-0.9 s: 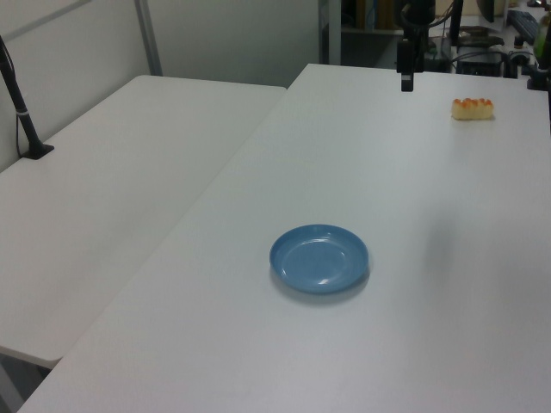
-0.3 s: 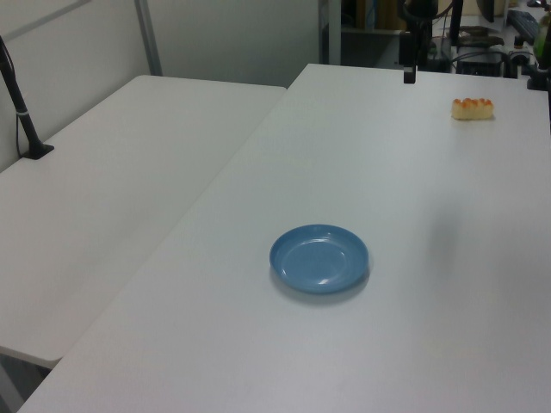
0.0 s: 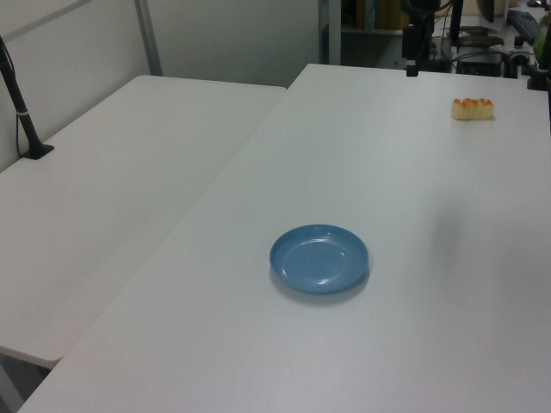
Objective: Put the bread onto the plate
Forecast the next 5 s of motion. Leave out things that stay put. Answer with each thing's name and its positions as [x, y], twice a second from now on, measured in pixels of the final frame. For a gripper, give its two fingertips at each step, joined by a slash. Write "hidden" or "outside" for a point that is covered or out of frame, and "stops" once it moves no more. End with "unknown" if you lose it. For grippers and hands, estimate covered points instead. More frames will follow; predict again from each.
toasted bread roll: [473, 109] [473, 109] [473, 109] [473, 109] [472, 109] [462, 98] [407, 111] [369, 159] [339, 207] [320, 237] [319, 251]
gripper: [423, 60]/[412, 77] [448, 45]/[443, 59] [465, 70]/[462, 87] [476, 86]/[476, 105] [476, 101]/[478, 115] [467, 101]/[468, 105] [411, 107]/[411, 110] [374, 161]/[373, 163] [344, 221]/[340, 226] [329, 232]/[322, 241] [336, 229]/[320, 257]

